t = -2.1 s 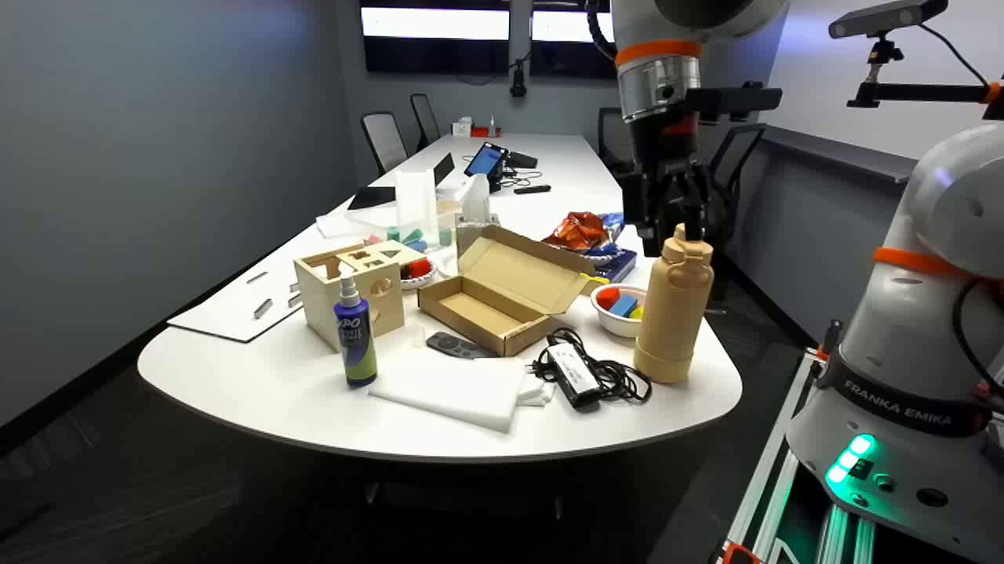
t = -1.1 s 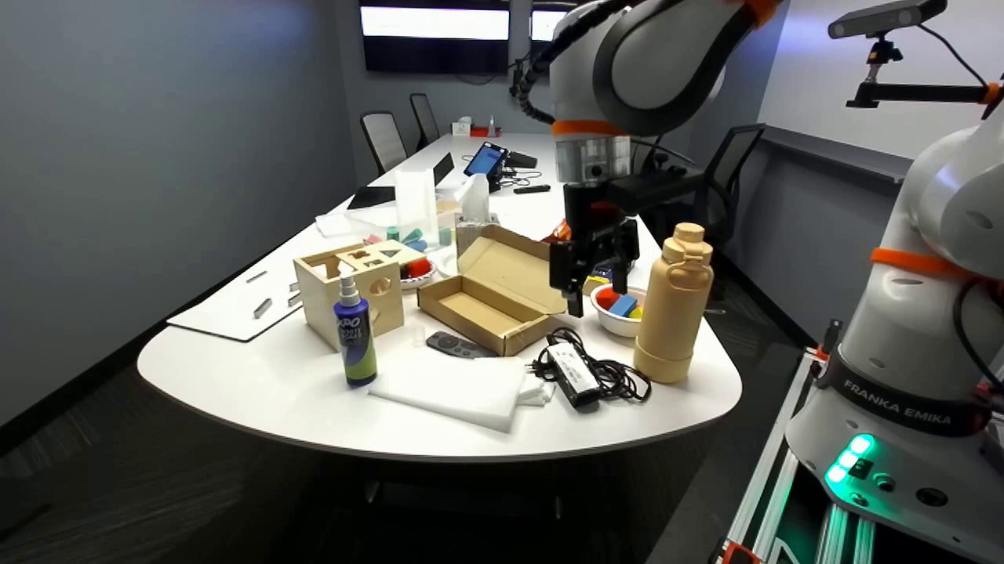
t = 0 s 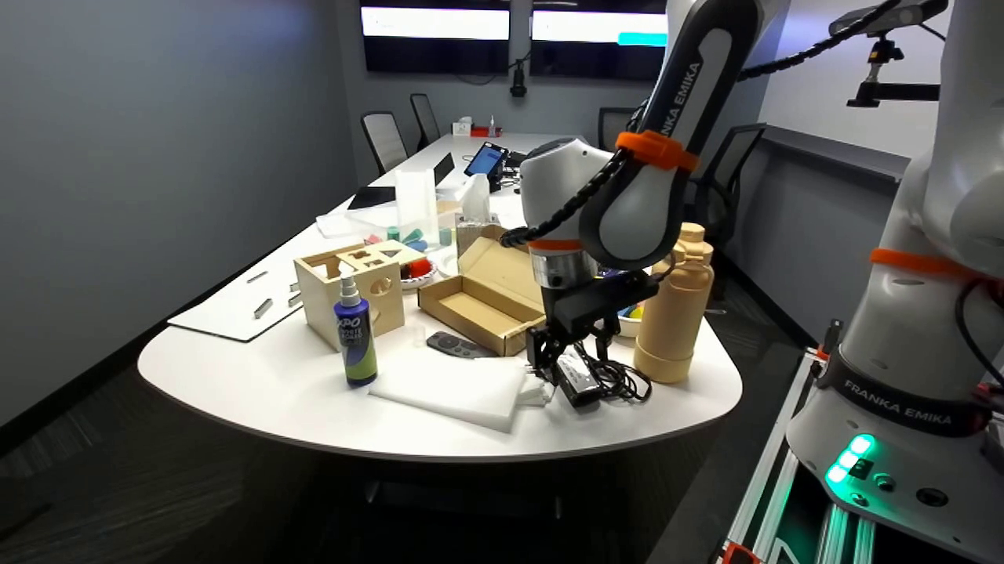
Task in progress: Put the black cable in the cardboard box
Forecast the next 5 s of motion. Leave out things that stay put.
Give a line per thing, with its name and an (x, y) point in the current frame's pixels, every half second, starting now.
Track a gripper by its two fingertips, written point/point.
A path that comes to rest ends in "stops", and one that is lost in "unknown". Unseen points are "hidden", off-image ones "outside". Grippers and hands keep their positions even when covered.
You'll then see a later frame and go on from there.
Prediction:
black cable with power adapter: (587, 373) (587, 373) (587, 373) (583, 371) (577, 367) (569, 342) (561, 299) (530, 244) (499, 213) (479, 173) (462, 129)
gripper: (600, 360)/(556, 382) (592, 365)/(549, 385) (591, 366)/(548, 386) (581, 376)/(554, 389) (567, 379)/(552, 385) (566, 351)/(552, 357) (558, 308)/(543, 316) (528, 241)/(513, 249) (492, 203)/(477, 210) (466, 167)/(450, 174) (459, 117)/(442, 125)

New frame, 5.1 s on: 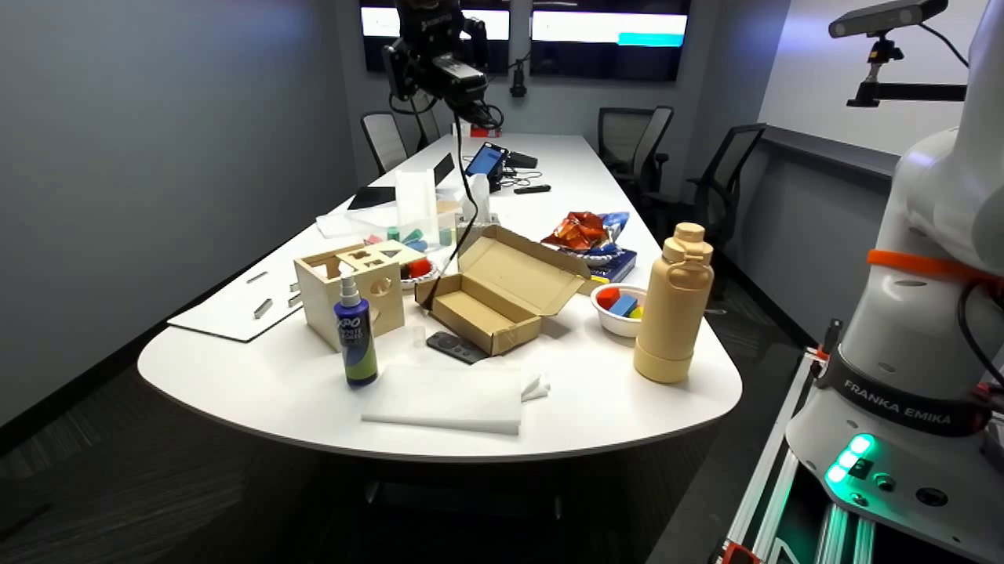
black cable with power adapter: (458, 117) (462, 134) (467, 151) (473, 179) (478, 209) (484, 241) (489, 271) (494, 293) (498, 304) stops
gripper: (459, 104)/(443, 112) (462, 92)/(445, 100) (465, 131)/(450, 139) (478, 170)/(464, 179) (478, 204)/(463, 211) (487, 233)/(474, 240) (492, 268)/(479, 275) (501, 291)/(489, 298) (502, 309)/(490, 317) (499, 314)/(489, 323) (500, 309)/(484, 325)

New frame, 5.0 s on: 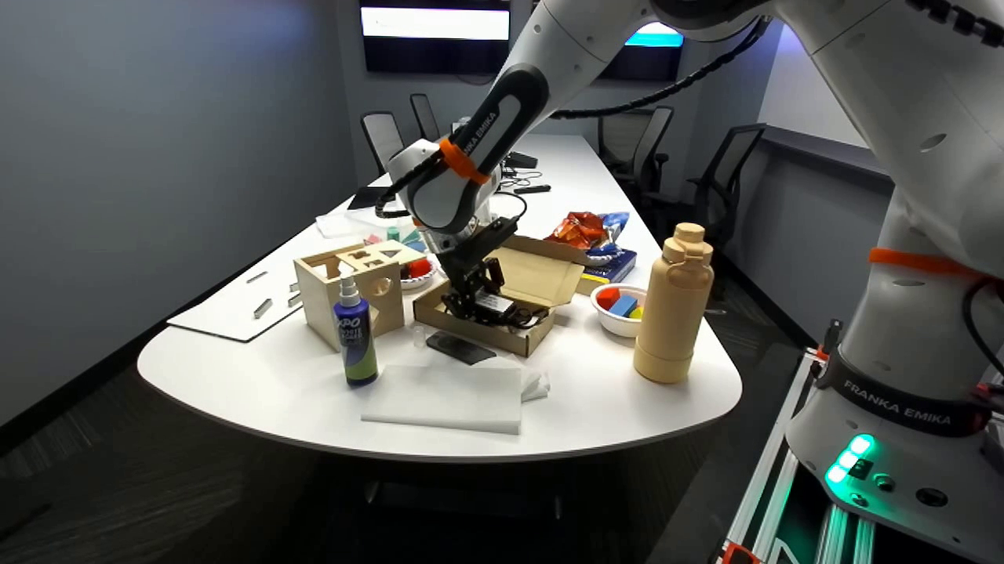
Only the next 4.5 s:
gripper: (500, 309)/(484, 325) (495, 292)/(469, 318) (485, 274)/(458, 299) (486, 268)/(462, 292) (483, 274)/(462, 295) (479, 285)/(457, 303) (475, 300)/(453, 317) (471, 307)/(449, 324) (459, 280)/(434, 296) (453, 243)/(424, 259)

